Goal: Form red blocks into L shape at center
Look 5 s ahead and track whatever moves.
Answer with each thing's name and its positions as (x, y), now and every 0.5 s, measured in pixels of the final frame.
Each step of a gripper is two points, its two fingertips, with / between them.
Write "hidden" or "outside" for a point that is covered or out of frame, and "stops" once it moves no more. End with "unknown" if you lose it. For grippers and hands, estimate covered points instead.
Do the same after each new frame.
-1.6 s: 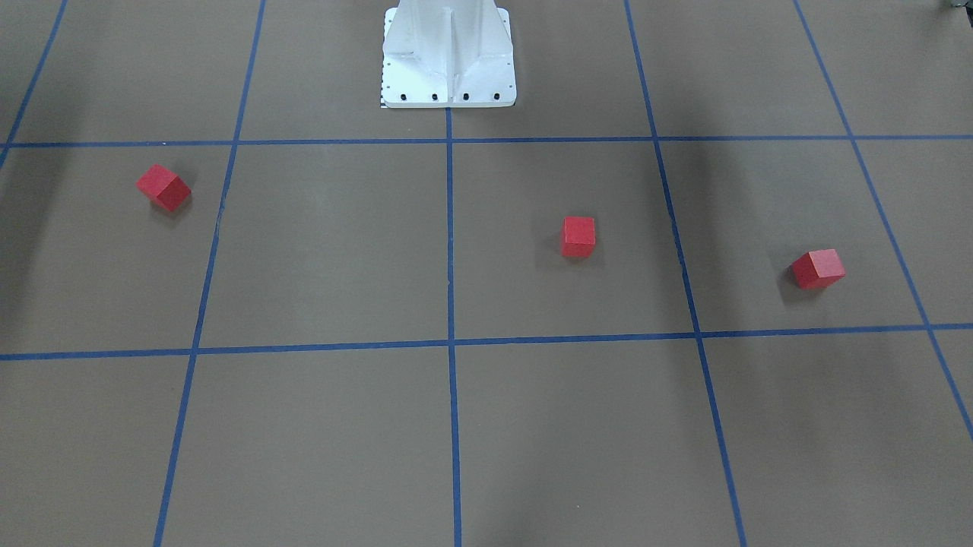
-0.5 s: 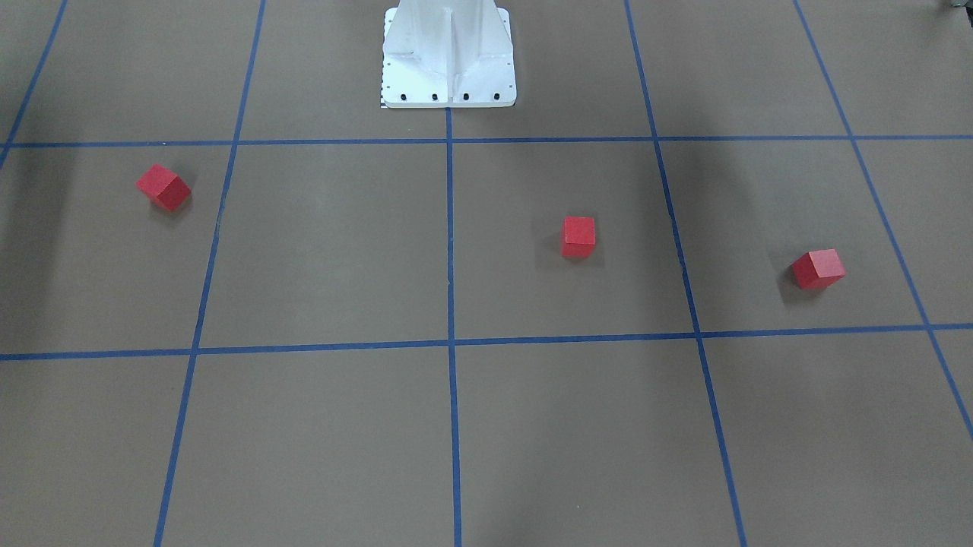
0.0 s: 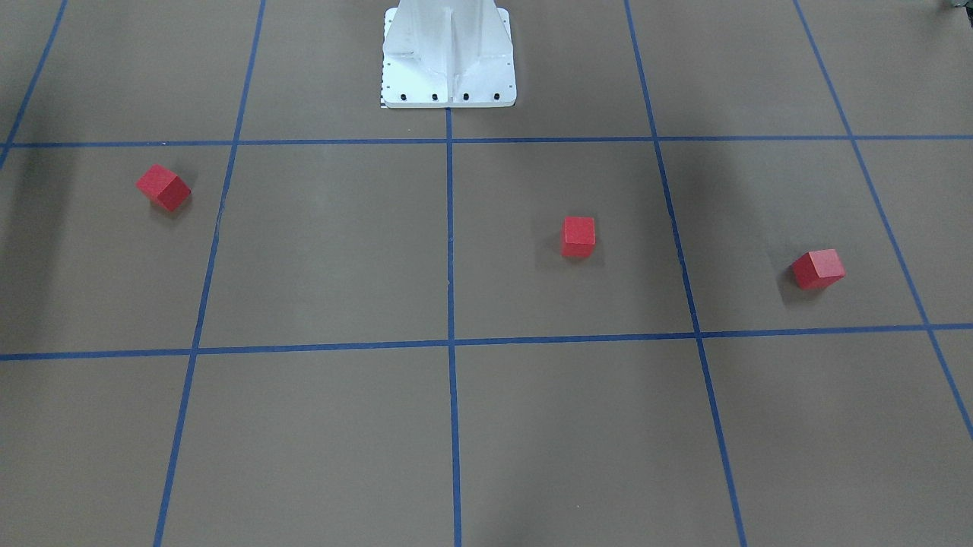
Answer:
red block: (164, 188) (164, 188) (164, 188) (164, 188) (164, 188) (164, 188) (164, 188) (180, 191) (214, 195) (248, 200) (302, 201)
robot's right gripper: outside outside (106, 212)/(56, 196) (161, 202)/(117, 183) (175, 197)/(132, 178) (169, 193)/(126, 174) (174, 192)/(133, 174) (174, 192)/(146, 179) (182, 190)/(152, 184) (254, 197)/(221, 199) (341, 204)/(310, 207)

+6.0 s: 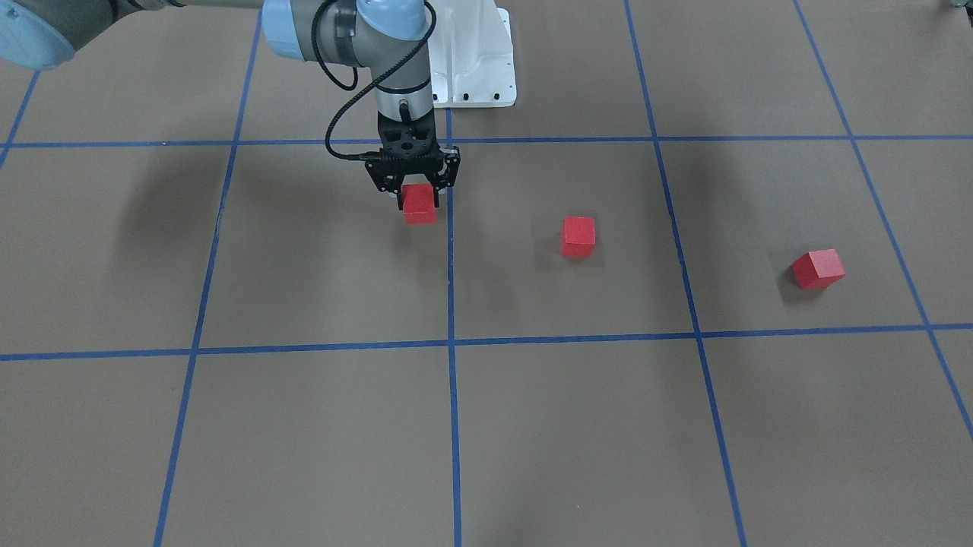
red block: (420, 204) (443, 219) (447, 225) (449, 230) stops
robot's left gripper: outside outside outside outside outside outside outside outside (816, 247)/(757, 222) (669, 226)/(616, 211) (610, 223)/(559, 217)
robot's right gripper: (437, 203)/(406, 205) (461, 218)/(431, 219) (465, 229)/(435, 229) (467, 233)/(437, 232) (467, 233)/(437, 233) (469, 233)/(434, 233) (479, 226)/(426, 225) (424, 244)/(363, 237) (256, 296)/(180, 296) (36, 288)/outside outside

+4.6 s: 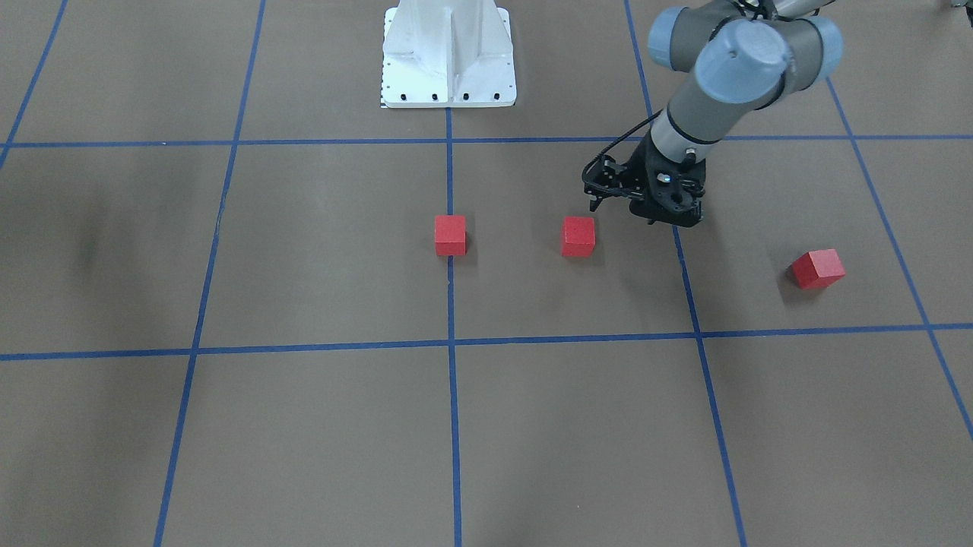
red block: (578, 237) (578, 237) (578, 237) (570, 241) (544, 257) (518, 273) (489, 273) (458, 270) (448, 267) stops
robot's left gripper: (648, 221)/(595, 208) (607, 230)/(556, 224) (606, 241)/(558, 236) (592, 239)/(555, 235) (580, 238)/(551, 235) (539, 270)/(509, 267) (483, 290)/(452, 288) (465, 273)/(434, 271) stops

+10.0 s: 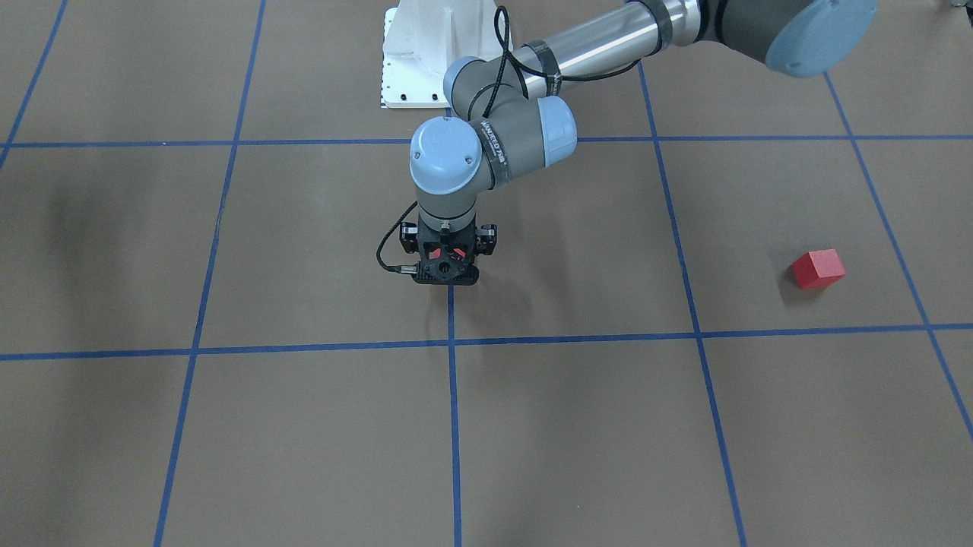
red block: (816, 269) (816, 269) (816, 269) (816, 269) (816, 269) (816, 269) (817, 269) (818, 269) (818, 270) (809, 274) (771, 278)
robot's left gripper: (468, 259)/(431, 258) (474, 253)/(421, 250) (582, 250)/(529, 240) (775, 255)/(718, 245) (858, 263)/(797, 261) (850, 282)/(794, 279) (857, 270)/(805, 268) (850, 265)/(804, 263) (846, 267)/(808, 266) (836, 270)/(806, 268) (797, 290)/(764, 280)

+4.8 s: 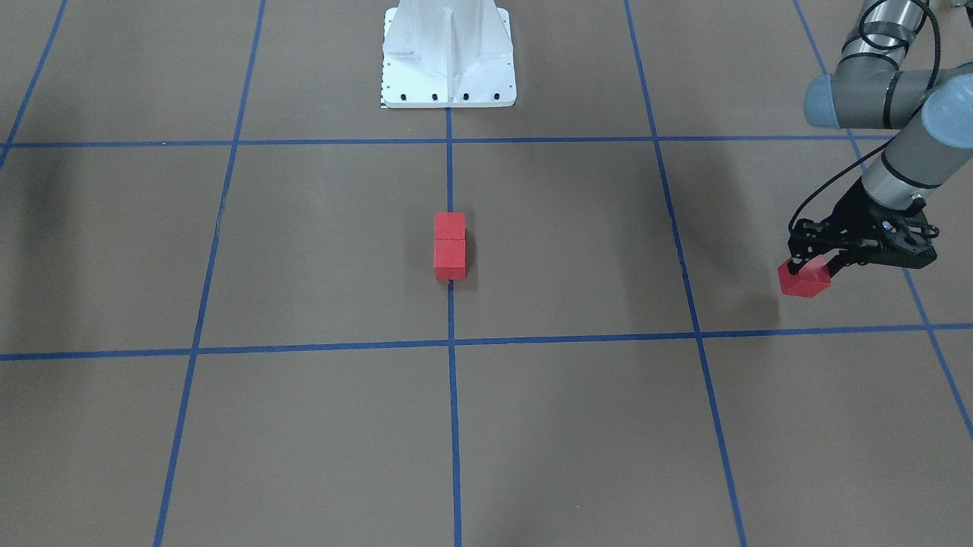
red block: (804, 277) (738, 280) (671, 283) (617, 277) (572, 264) (540, 258) (515, 255) (490, 252) stops
robot's left gripper: (822, 276)/(791, 272) (739, 295)/(705, 278) (664, 290)/(633, 268) (613, 287)/(586, 263) (571, 272)/(551, 248) (530, 263)/(528, 236) (495, 268)/(496, 241) (488, 264)/(490, 238) (483, 260)/(485, 234) stops

